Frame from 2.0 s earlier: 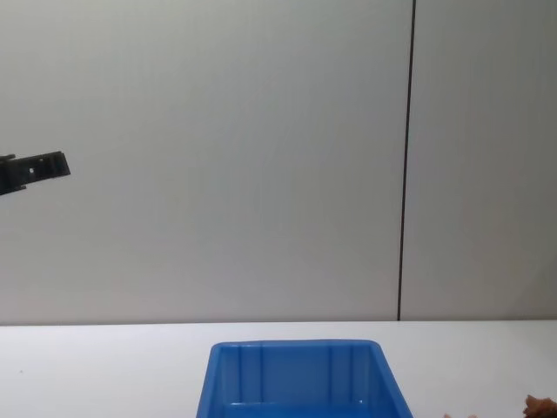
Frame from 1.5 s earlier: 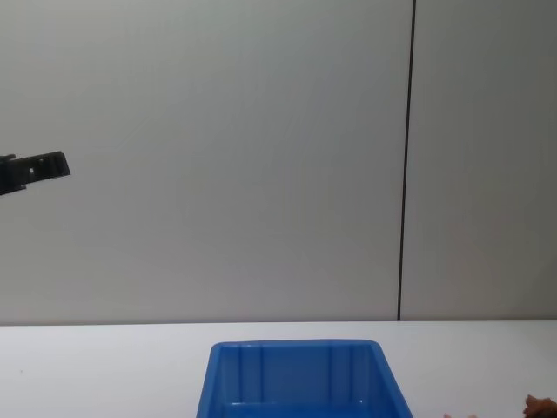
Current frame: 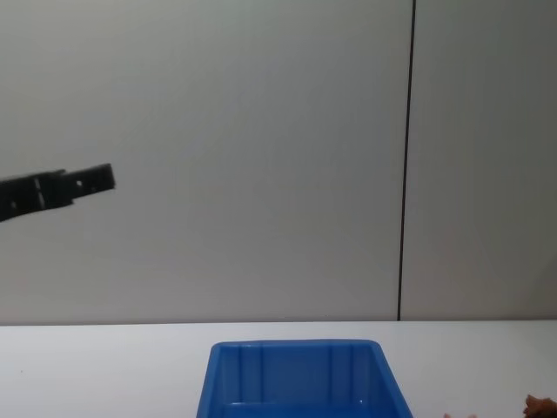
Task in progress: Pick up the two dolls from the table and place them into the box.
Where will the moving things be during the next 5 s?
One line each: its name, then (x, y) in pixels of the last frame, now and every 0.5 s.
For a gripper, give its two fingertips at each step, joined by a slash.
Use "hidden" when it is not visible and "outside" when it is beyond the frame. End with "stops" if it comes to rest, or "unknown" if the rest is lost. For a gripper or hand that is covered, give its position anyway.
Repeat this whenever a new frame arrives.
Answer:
brown toy lion: (541, 409) (541, 409) (541, 409) (541, 409) (541, 409) (541, 409) (541, 409) (541, 409) (533, 407) (526, 402) (522, 366)
robot's left gripper: (29, 187)/(107, 177) (93, 186)/(169, 191) (161, 188)/(236, 207) (195, 189)/(269, 216) stops
robot's right gripper: outside (532, 249)/outside (482, 238)/outside (496, 243)/outside outside outside outside outside outside outside (520, 404)/(547, 395)

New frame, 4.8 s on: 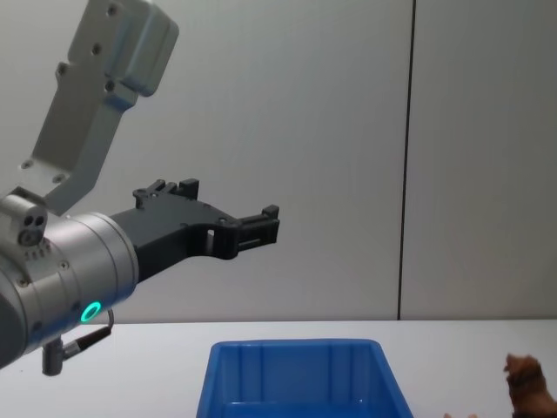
brown toy lion: (530, 392) (511, 327) (447, 266) (381, 249) (259, 411) stops
robot's right gripper: outside (494, 349)/(521, 340) (432, 287)/(457, 280) (365, 270)/(389, 264) (278, 284)/(325, 275) (259, 293)/(312, 282) (340, 295)/(391, 278) (468, 312)/(522, 291) outside outside outside

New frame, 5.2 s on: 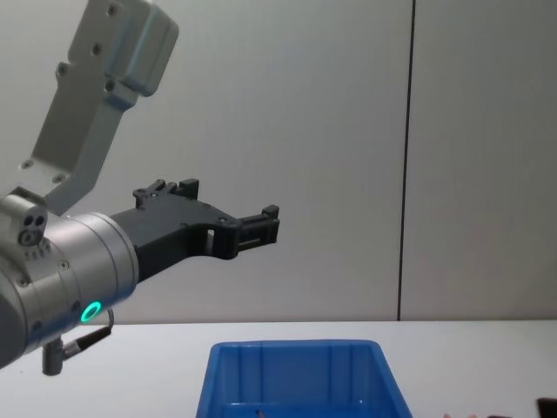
pink toy pig: (460, 416) (460, 416) (460, 416) (460, 416) (460, 416) (460, 416) (464, 408) (468, 400) (473, 366) (443, 290) (386, 258)
robot's right gripper: outside outside outside outside outside outside outside outside (454, 410)/(478, 403) (417, 324)/(439, 318) (356, 299)/(376, 296)

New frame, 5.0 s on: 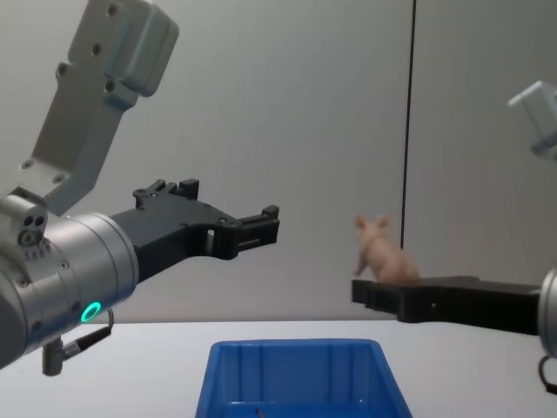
brown toy lion: (260, 415) (239, 415) stops
pink toy pig: (386, 258) (296, 413) hidden hidden hidden hidden hidden hidden hidden hidden hidden
robot's left gripper: (195, 189)/(270, 216) (195, 189)/(270, 216) (195, 189)/(270, 216) (195, 189)/(269, 216) (192, 194)/(267, 220) (152, 237)/(230, 259) (98, 322)/(182, 340) outside outside outside outside
robot's right gripper: (356, 299)/(376, 296) (287, 332)/(324, 331) (277, 338)/(331, 339) (356, 310)/(409, 307) (456, 277)/(514, 273) outside outside outside outside outside outside

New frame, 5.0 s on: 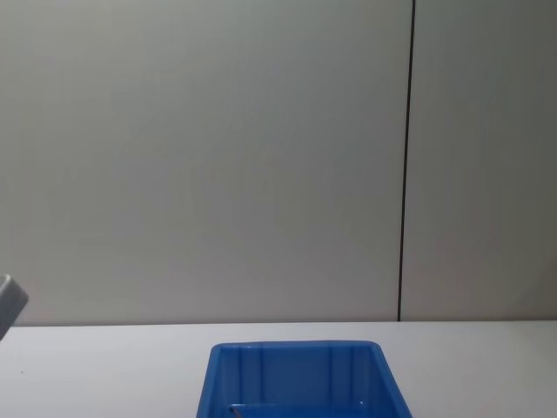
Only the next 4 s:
blue rounded toy: hidden hidden hidden (85, 363) (143, 332) (200, 301) (260, 291) (321, 347) (355, 414)
robot's left gripper: outside outside outside (79, 360)/(115, 367) (136, 288)/(164, 293) (202, 278)/(221, 282) (268, 292)/(282, 295) (318, 307)/(353, 317) (310, 301)/(356, 315)

